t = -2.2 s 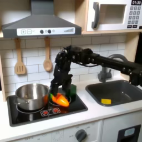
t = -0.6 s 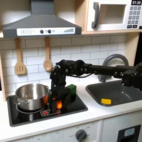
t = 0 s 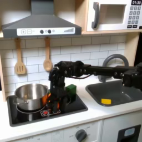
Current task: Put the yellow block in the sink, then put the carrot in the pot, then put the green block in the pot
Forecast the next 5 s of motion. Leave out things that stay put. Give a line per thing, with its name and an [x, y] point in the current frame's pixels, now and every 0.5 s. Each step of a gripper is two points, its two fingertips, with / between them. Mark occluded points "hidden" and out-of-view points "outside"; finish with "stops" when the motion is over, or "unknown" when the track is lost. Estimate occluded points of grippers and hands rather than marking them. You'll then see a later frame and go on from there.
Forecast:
orange toy carrot: [54, 101] [58, 98] [64, 95] [64, 97] [66, 97] [66, 97] [66, 97] [64, 96] [62, 96] stops
gripper: [56, 109]/[60, 107] [61, 106]/[65, 104] [67, 100]/[70, 99] [70, 95]/[70, 95] [65, 98]/[69, 96] [62, 97]/[72, 93] [62, 97]/[71, 93] [59, 100]/[68, 95] [59, 99]/[68, 95] [57, 98]/[66, 93] [55, 96]/[64, 91]

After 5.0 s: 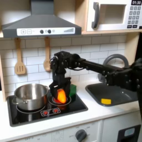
orange toy carrot: [61, 96] [61, 96] [61, 96] [61, 90] [60, 80] [54, 78] [48, 81] [40, 79] [37, 86] [35, 90] [34, 94]
gripper: [55, 96]/[64, 91] [56, 98]/[65, 94] [57, 99]/[64, 96] [58, 96]/[65, 92] [56, 84]/[63, 81] [51, 80]/[57, 76] [43, 84]/[50, 80] [36, 83]/[43, 78] [32, 89]/[39, 84] [32, 94]/[42, 88] [33, 93]/[42, 87]

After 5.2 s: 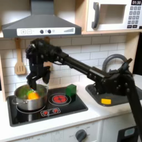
gripper: [34, 88]/[43, 82] [42, 85]/[52, 79] [55, 83]/[65, 78] [62, 87]/[71, 81] [65, 86]/[74, 80] [67, 86]/[75, 81] [67, 86]/[75, 81] [68, 86]/[77, 80] [71, 87]/[79, 82] [69, 88]/[77, 83] [69, 88]/[76, 83]

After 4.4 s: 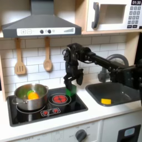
green block: [71, 90] [71, 90] [71, 90] [71, 90] [71, 90] [71, 90] [70, 91] [72, 90] [72, 85] [62, 78] [53, 78]
gripper: [70, 88]/[78, 83] [69, 88]/[77, 83] [68, 89]/[76, 85] [67, 90]/[75, 86] [66, 92]/[74, 87] [66, 96]/[73, 92] [66, 96]/[73, 92] [67, 95]/[74, 92] [68, 90]/[75, 87] [59, 83]/[65, 78] [49, 82]/[55, 78]

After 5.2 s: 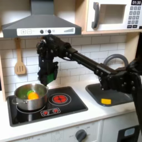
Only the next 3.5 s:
green block: [49, 78] [41, 82] [37, 87] [39, 94] [28, 98] stops
gripper: [45, 83]/[51, 78] [37, 87]/[43, 82] [31, 89]/[38, 82] [30, 90]/[38, 83] [38, 87]/[46, 81] [44, 86]/[53, 80] [46, 88]/[55, 82] [46, 88]/[55, 82]

